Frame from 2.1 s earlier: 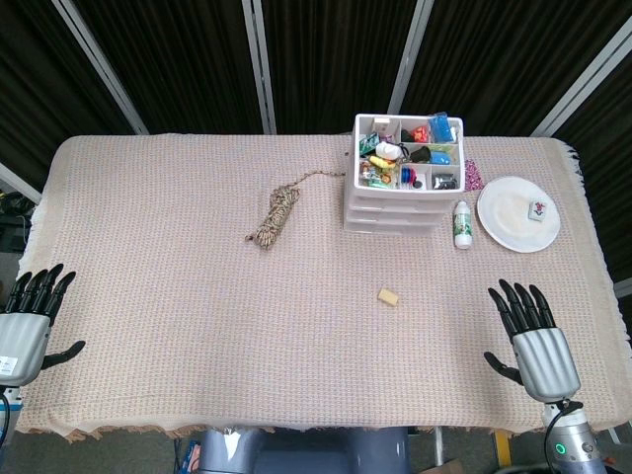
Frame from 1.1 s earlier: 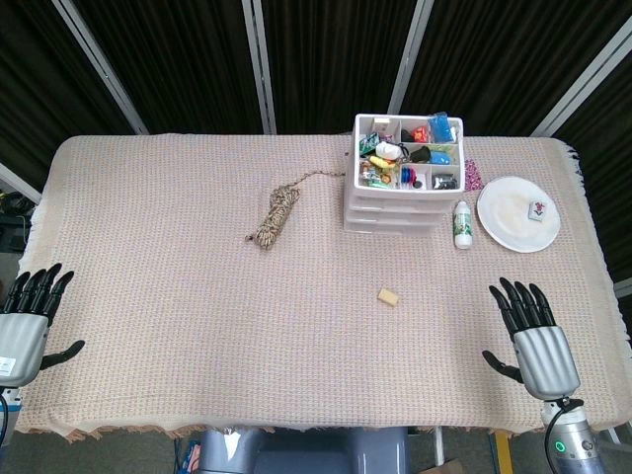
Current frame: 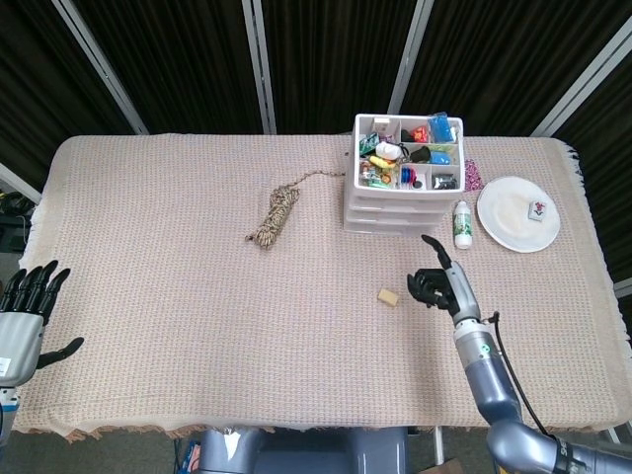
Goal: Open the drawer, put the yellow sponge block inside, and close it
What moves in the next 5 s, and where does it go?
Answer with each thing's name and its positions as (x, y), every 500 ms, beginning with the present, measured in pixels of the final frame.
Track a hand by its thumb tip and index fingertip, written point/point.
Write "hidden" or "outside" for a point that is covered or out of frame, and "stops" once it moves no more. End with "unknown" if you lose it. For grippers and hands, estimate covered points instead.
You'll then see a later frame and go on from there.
right robot hand: (409, 276)/(423, 236) (380, 257)/(392, 226) (378, 242)/(392, 216) (381, 230)/(394, 207) (382, 223)/(387, 206) (379, 219)/(384, 205) (378, 222)/(381, 209) (378, 230)/(380, 216) (380, 241)/(385, 224) (388, 253)/(404, 225) (406, 260)/(419, 221)

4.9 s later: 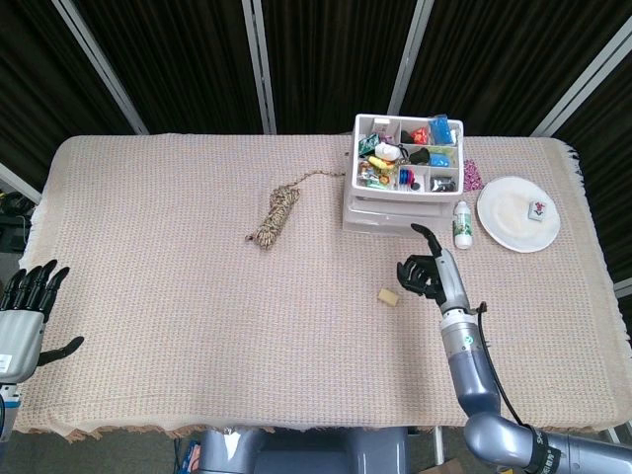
clear plastic drawer: (401, 200) (401, 200) (401, 200) (401, 200) (401, 202) (401, 207) (403, 214) (405, 226) stops
right robot hand: (399, 264)/(412, 226) (436, 247)/(445, 202) (440, 249)/(445, 216) (428, 249)/(433, 216) (420, 245)/(423, 219) (419, 244)/(421, 229) (424, 249)/(425, 235) (428, 260)/(429, 246) (423, 270)/(433, 233) (416, 293)/(426, 243) (408, 334)/(408, 287)

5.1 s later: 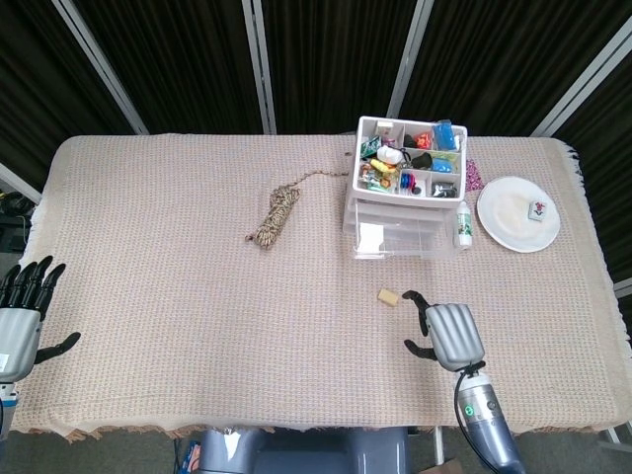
yellow sponge block: (388, 297) (388, 297) (388, 297) (388, 297) (388, 297) (389, 296) (389, 297) (383, 299) (381, 304) (385, 253) (397, 224)
right robot hand: (406, 342)/(404, 295) (407, 323)/(406, 287) (404, 318)/(402, 282) (395, 316)/(396, 283) (388, 311)/(389, 282) (392, 304)/(393, 288) (391, 305)/(392, 289) (387, 307)/(387, 291) (384, 312)/(383, 295) (389, 262)/(389, 243) (401, 234)/(403, 214)

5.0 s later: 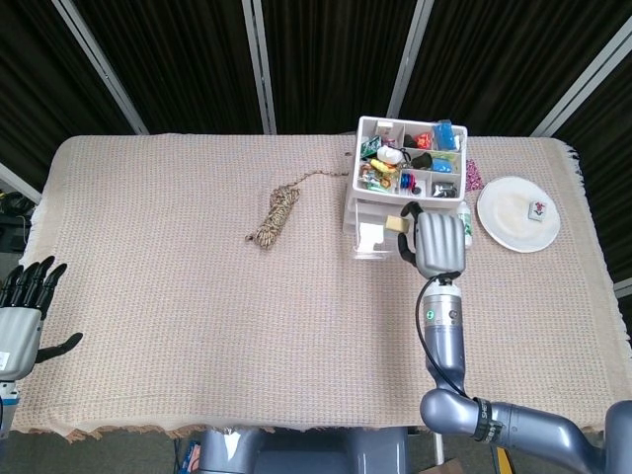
yellow sponge block: (397, 224) (405, 243) (405, 243) (405, 243) (405, 243) (405, 243) (403, 231) (403, 218) (402, 207) hidden hidden
clear plastic drawer: (406, 229) (406, 230) (406, 230) (406, 230) (406, 230) (406, 230) (404, 220) (403, 208) (402, 198) stops
right robot hand: (401, 234)/(403, 214) (401, 241)/(403, 207) (398, 292)/(381, 257) (419, 328)/(400, 294) (411, 318)/(393, 283) (402, 303)/(386, 269) (402, 289)/(388, 254) (402, 274)/(390, 239) (403, 261)/(393, 226) (401, 256)/(392, 221) (400, 265)/(389, 229)

